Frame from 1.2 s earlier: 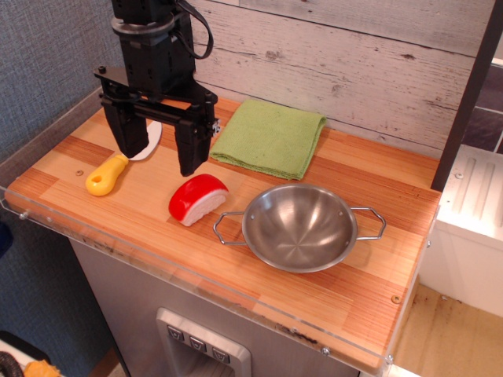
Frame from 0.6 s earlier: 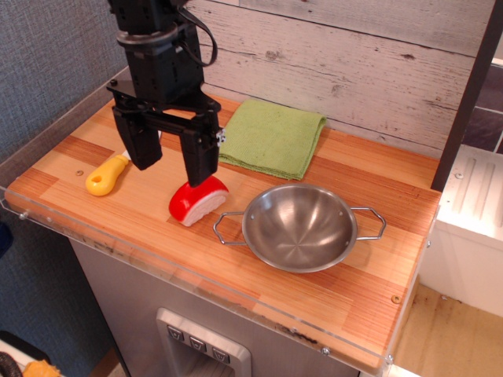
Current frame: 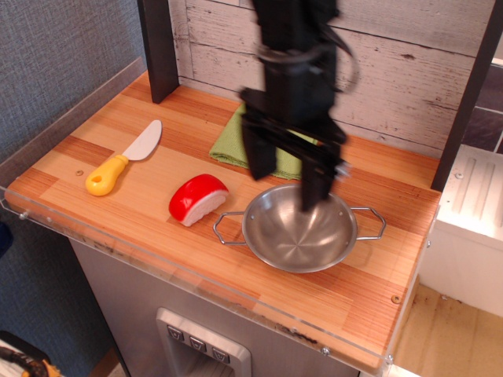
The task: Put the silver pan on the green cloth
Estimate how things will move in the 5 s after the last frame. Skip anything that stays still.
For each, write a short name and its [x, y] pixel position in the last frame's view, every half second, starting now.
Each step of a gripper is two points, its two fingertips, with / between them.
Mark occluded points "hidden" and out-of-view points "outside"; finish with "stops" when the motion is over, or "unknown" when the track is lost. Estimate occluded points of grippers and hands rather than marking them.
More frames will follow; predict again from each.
silver pan: [299, 228] [300, 228] [300, 229] [301, 230] [297, 232] [313, 200] [295, 140] [277, 122] [263, 116] [259, 129] [263, 132]
black robot gripper: [263, 175]/[311, 207] [304, 220]/[351, 258] [310, 242]/[344, 273] [315, 263]/[337, 288] [315, 265]/[330, 284] [330, 211]/[339, 223] [310, 137]/[321, 147] [292, 117]/[301, 126] [278, 107]/[286, 117] [271, 122]/[285, 132] [252, 128]/[291, 146]

